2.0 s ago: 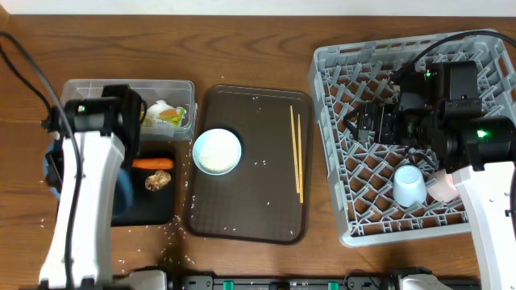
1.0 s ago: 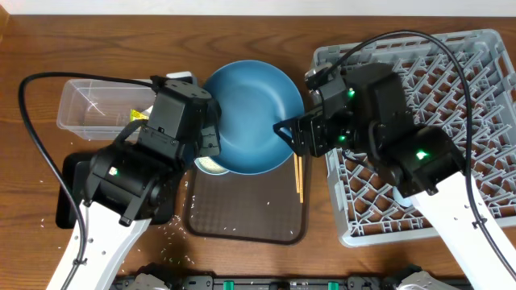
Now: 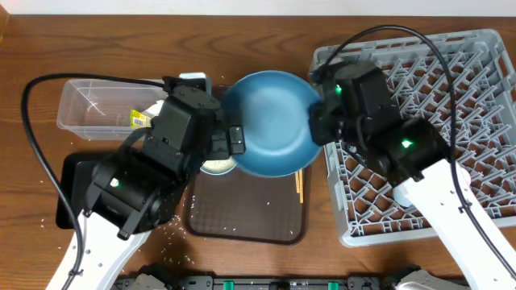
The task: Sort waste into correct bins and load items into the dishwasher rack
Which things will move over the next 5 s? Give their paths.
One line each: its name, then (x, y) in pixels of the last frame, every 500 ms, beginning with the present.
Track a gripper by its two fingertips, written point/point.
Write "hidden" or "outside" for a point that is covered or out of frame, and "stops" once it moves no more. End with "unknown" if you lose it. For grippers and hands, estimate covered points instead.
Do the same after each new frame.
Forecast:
dark blue plate: (272, 123) (410, 63) hidden (479, 77) (463, 85) (453, 91) stops
left gripper: (235, 127)/(231, 142) (227, 127)/(223, 150) (227, 129)/(223, 151) (226, 130)/(223, 153) (225, 132)/(222, 154) (225, 133)/(222, 155) (225, 134)/(221, 156) (224, 137)/(220, 158) (223, 142)/(216, 158) (214, 144)/(205, 156) (210, 150)/(196, 154)
right gripper: (310, 111)/(311, 117) (410, 64)/(414, 66) (481, 52)/(485, 54) (502, 61)/(505, 66) (494, 61)/(491, 70) (478, 59)/(469, 73) (412, 69)/(405, 87) (327, 93)/(331, 110) (304, 108)/(309, 120) (291, 118)/(297, 126) (294, 117)/(300, 126)

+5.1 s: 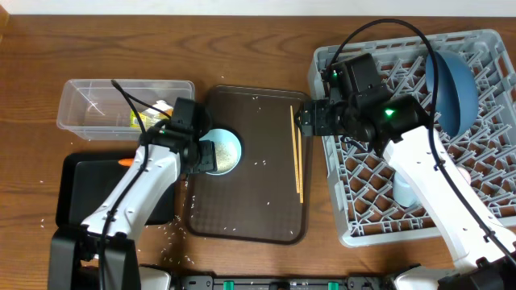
light blue bowl: (217, 151) (222, 161) (225, 167) (226, 167) (227, 166) (228, 165) (213, 162) (193, 160) (119, 170) (90, 177) (92, 167)
white rice: (217, 155) (222, 164) (224, 170) (225, 169) (226, 169) (227, 168) (212, 165) (192, 162) hidden hidden (143, 198)
left gripper: (210, 151)/(194, 154) (211, 162)/(200, 164) (210, 169)/(203, 171) (210, 168)/(203, 169) (211, 166)/(205, 167) (213, 164)/(206, 165) (197, 161)/(190, 162) (177, 158)/(170, 160) (106, 156)/(101, 159) (85, 166)/(79, 164) (87, 160)/(81, 156)

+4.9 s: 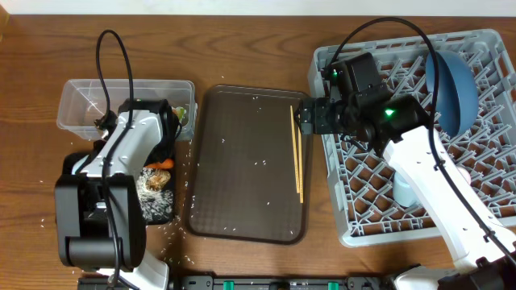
light blue bowl: (93, 168) (90, 166) (91, 165) (92, 165) (93, 164) (104, 164) (176, 130) (225, 130) (233, 128) (237, 122) (248, 119)
left gripper: (87, 160)/(81, 156) (85, 160)/(80, 156) (86, 159)/(80, 156) (86, 160)/(80, 156) (87, 160)/(81, 156) (97, 160)/(91, 157) (160, 130)/(157, 134) (205, 131)/(202, 136) (215, 131)/(212, 136) (219, 128)/(215, 133) (226, 126)/(223, 133)
right gripper: (295, 115)/(301, 124) (295, 115)/(301, 124) (295, 115)/(301, 124) (295, 115)/(301, 124) (295, 115)/(301, 124) (295, 115)/(301, 124) (271, 100)/(279, 111) (260, 104)/(266, 116) (259, 112)/(265, 123) (259, 112)/(265, 121) (265, 108)/(269, 115)

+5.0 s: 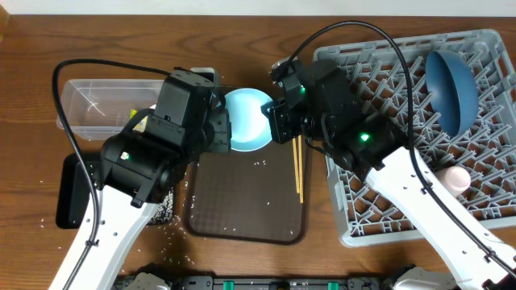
light blue bowl: (245, 119) (289, 114) (342, 95) (361, 94) (367, 100) (373, 105) (371, 107) (368, 109) (372, 107) hidden hidden
left gripper: (225, 126)/(222, 133) (242, 119)/(239, 137) (237, 121)/(234, 140) (235, 122)/(232, 142) (234, 124)/(231, 144) (233, 126)/(230, 146) (233, 126)/(230, 147) (233, 126)/(230, 147) (225, 123)/(221, 144) (214, 122)/(211, 143) (213, 122)/(210, 143)
right gripper: (262, 108)/(267, 115) (302, 110)/(305, 116) (355, 96)/(358, 103) (375, 94)/(376, 100) (382, 96)/(381, 102) (390, 98)/(387, 103) (389, 100)/(386, 106) (386, 102)/(382, 108) (391, 102)/(388, 107) (388, 105)/(384, 111) (404, 103)/(400, 109)

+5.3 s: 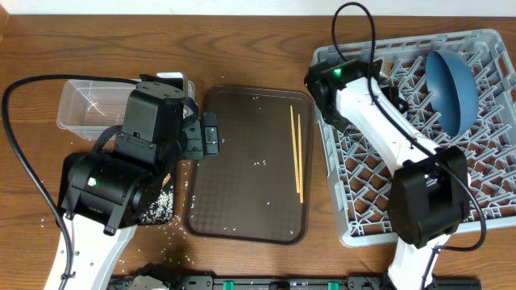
light blue bowl: hidden (372, 109) (355, 119) (349, 136) stops
left gripper: (213, 122)/(210, 143) (213, 122)/(210, 143) (213, 122)/(210, 143) (211, 125)/(208, 146) (198, 136)/(196, 158) (173, 150)/(177, 172) (153, 161)/(161, 184) stops
right gripper: (407, 104)/(403, 110) (393, 105)/(388, 111) (378, 111)/(370, 121) (354, 111)/(340, 128) (338, 99)/(328, 115) (309, 125)/(314, 131) (286, 147)/(302, 146) (287, 150)/(300, 149) (290, 150)/(298, 149) (291, 147)/(295, 147) (288, 144)/(292, 144)

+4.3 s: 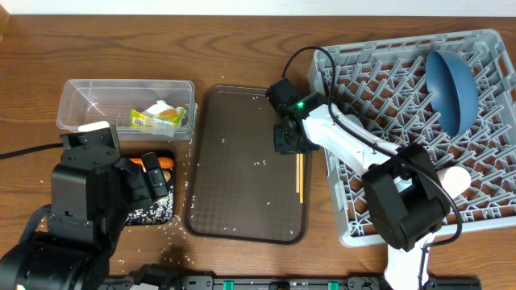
wooden chopstick: (294, 149) (291, 145) (298, 132) (343, 91) (385, 92) (421, 89) (438, 90) (429, 91) (414, 93) (403, 105) (399, 117)
right gripper: (293, 148)/(297, 148) (290, 146)/(294, 146) (296, 136)/(301, 136) (343, 107)/(347, 107) (383, 107)/(387, 107) (417, 101)/(422, 101) (435, 102)/(439, 102) (427, 99)/(432, 99) (412, 96)/(417, 95) (394, 97)/(404, 96) (381, 98)/(398, 96)

